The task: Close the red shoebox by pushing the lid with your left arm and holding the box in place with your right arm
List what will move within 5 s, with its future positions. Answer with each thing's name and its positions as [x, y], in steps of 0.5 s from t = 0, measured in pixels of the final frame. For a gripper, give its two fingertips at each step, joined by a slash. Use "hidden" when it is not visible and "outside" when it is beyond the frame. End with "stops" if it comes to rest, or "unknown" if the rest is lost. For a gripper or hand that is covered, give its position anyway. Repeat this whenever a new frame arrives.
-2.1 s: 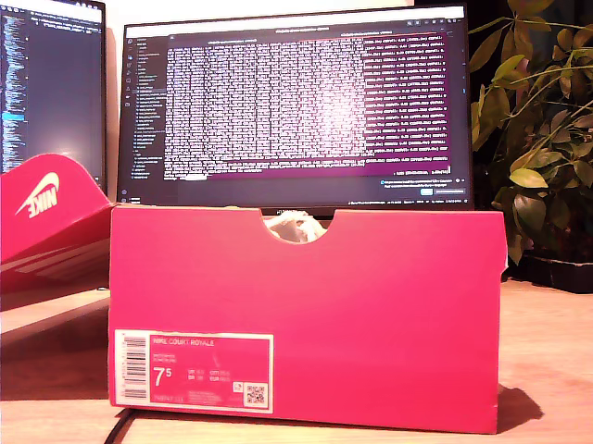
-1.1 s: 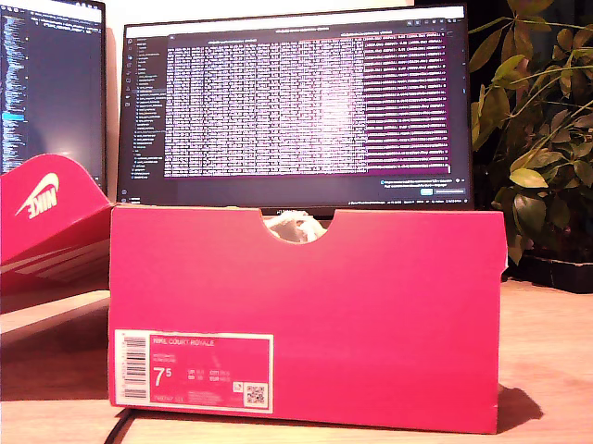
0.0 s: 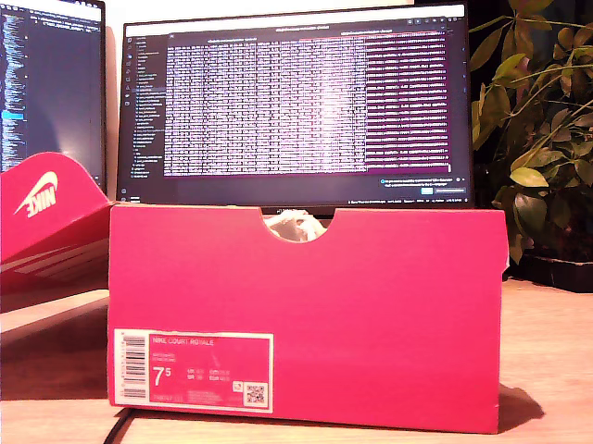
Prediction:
red Nike shoebox: [273, 306] [273, 306] [273, 306] [273, 306] [273, 306] [274, 299] [282, 286] [297, 277] [309, 274] [321, 272] [334, 307]
right gripper: outside outside [541, 213]/[548, 221] [493, 258]/[501, 266] [473, 285]/[482, 292] [468, 295]/[478, 302] [471, 296]/[480, 303] [482, 279]/[492, 286] [505, 235]/[514, 242] [527, 191]/[536, 197] [485, 91]/[493, 95]

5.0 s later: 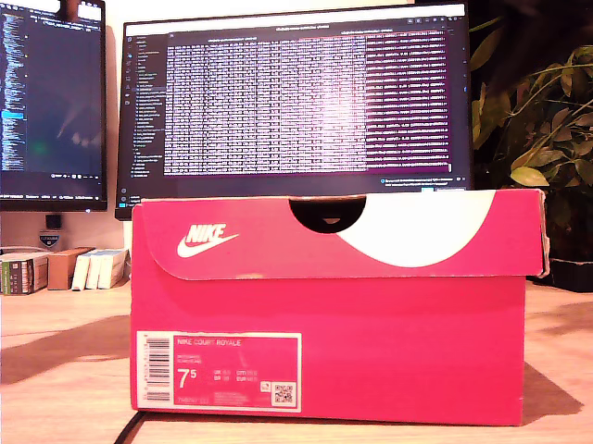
left gripper: [65, 20]/[74, 20] [140, 33]/[148, 24] outside outside outside outside outside outside outside outside outside
right gripper: [485, 91]/[493, 95] [427, 161]/[435, 165] [429, 212]/[439, 214] outside outside outside outside outside outside outside outside

